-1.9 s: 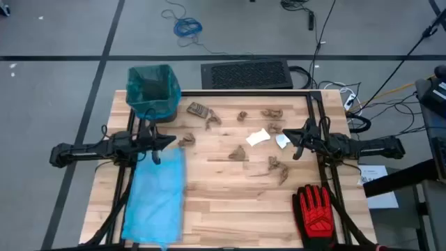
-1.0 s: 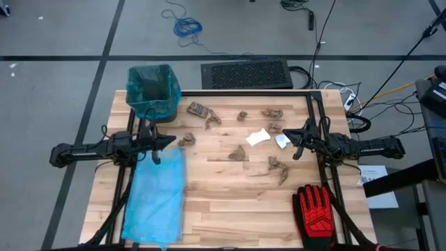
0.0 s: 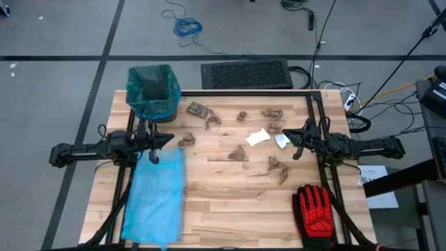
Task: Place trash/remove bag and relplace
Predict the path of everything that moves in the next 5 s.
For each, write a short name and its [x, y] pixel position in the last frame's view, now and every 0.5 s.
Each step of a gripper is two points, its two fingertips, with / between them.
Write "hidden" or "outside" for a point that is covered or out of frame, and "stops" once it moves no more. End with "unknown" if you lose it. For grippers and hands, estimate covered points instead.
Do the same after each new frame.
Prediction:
robot's left gripper: [176, 137]/[176, 137] [181, 136]/[182, 138] [188, 141]/[189, 146] [190, 140]/[192, 146] [206, 132]/[206, 133] [186, 98]/[186, 98] [162, 84]/[162, 84] [156, 78]/[161, 83] [156, 72]/[162, 78] [155, 81]/[159, 87] [184, 101]/[186, 109]

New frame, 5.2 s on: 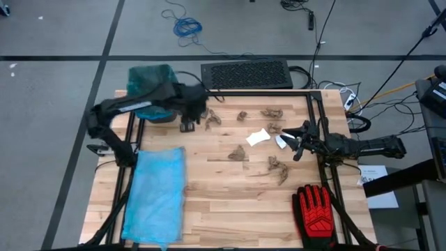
twisted brown paper: [213, 119] hidden hidden hidden hidden hidden hidden hidden [160, 98] hidden hidden
robot's left gripper: [192, 110]/[192, 117] [215, 114]/[214, 121] [215, 117]/[214, 123] [214, 114]/[213, 119] [209, 96]/[209, 96] [164, 79]/[164, 79] [166, 85]/[166, 85] [164, 82]/[167, 86] [176, 73]/[179, 81] [194, 105]/[195, 113] [197, 107]/[197, 115]
robot's right gripper: [280, 135]/[282, 130] [277, 135]/[279, 130] [275, 136]/[278, 129] [276, 134]/[279, 127] [279, 126]/[281, 122] [269, 116]/[269, 116] [257, 111]/[257, 111] [257, 110]/[257, 110] stops

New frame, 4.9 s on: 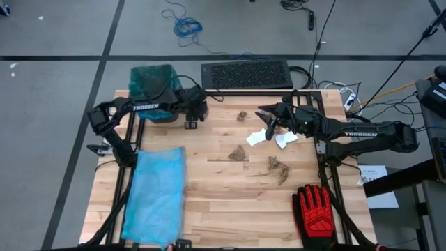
trash bin with blue liner: [155, 93] [155, 93] [155, 93] [155, 93] [155, 93] [157, 94] [161, 96] [168, 98] [180, 101] [192, 103] [198, 104]
robot's left gripper: [197, 107]/[197, 114] [199, 110]/[198, 117] [197, 113]/[197, 115] [206, 93]/[206, 93] [161, 67]/[161, 67] [154, 72]/[157, 75] [168, 93]/[168, 93] [191, 104]/[191, 104] [208, 103]/[208, 103] [217, 102]/[217, 102] [223, 99]/[223, 99]
robot's right gripper: [255, 112]/[258, 107] [255, 112]/[258, 107] [255, 112]/[258, 107] [255, 112]/[258, 107] [255, 112]/[258, 108] [255, 113]/[258, 109] [256, 114]/[258, 109] [256, 114]/[258, 109] [254, 118]/[256, 113] [251, 117]/[253, 113] [247, 117]/[250, 113]

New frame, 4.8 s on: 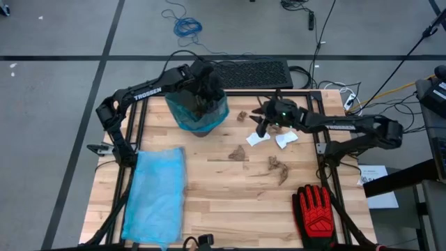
small brown paper wad: [242, 116] [242, 116] [242, 116] [243, 107] [231, 95] [213, 90] hidden hidden hidden hidden hidden
robot's left gripper: [223, 99]/[223, 99] [224, 93]/[225, 96] [222, 89]/[223, 93] [215, 78]/[215, 79] [205, 74]/[205, 74] [192, 81]/[192, 81] [190, 91]/[190, 91] [200, 105]/[200, 105] [217, 128]/[217, 128] [233, 148]/[233, 148] [241, 154]/[241, 157]
robot's right gripper: [249, 116]/[251, 112] [243, 118]/[247, 112] [237, 119]/[243, 112] [241, 110]/[242, 109] [233, 93]/[233, 93] [212, 91]/[213, 90] [205, 93]/[208, 85] [233, 96]/[233, 95] [252, 123]/[252, 123] [255, 126]/[255, 126] [258, 128]/[258, 128]

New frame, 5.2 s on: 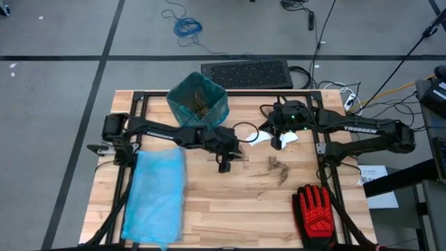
robot's left gripper: [241, 154]/[241, 158] [240, 155]/[240, 159] [243, 157]/[243, 159] [252, 155]/[252, 155] [254, 154]/[254, 154] [247, 155]/[247, 155] [245, 157]/[245, 160] [245, 157]/[245, 162] [243, 149]/[243, 153] [240, 151]/[240, 155] [244, 152]/[244, 153]

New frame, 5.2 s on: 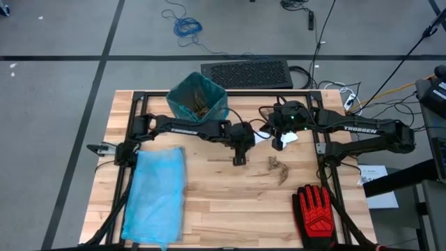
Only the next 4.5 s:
crumpled brown paper: [272, 113] [272, 113] [272, 113] [272, 113] [272, 113] [272, 113] [272, 113] [272, 113] hidden [254, 107]
robot's left gripper: [249, 148]/[249, 148] [239, 127]/[239, 127] [236, 121]/[236, 121] [226, 103]/[226, 103] [199, 93]/[199, 93] [199, 101]/[199, 102] [200, 93]/[202, 99] [199, 89]/[202, 95] [200, 90]/[203, 95] [220, 97]/[221, 103]
robot's right gripper: [259, 130]/[259, 130] [258, 127]/[258, 127] [262, 123]/[262, 123] [266, 122]/[266, 122] [267, 124]/[267, 124] [269, 128]/[269, 128] [269, 128]/[272, 122] [272, 117]/[277, 109] [270, 119]/[271, 118] [255, 110]/[255, 110]

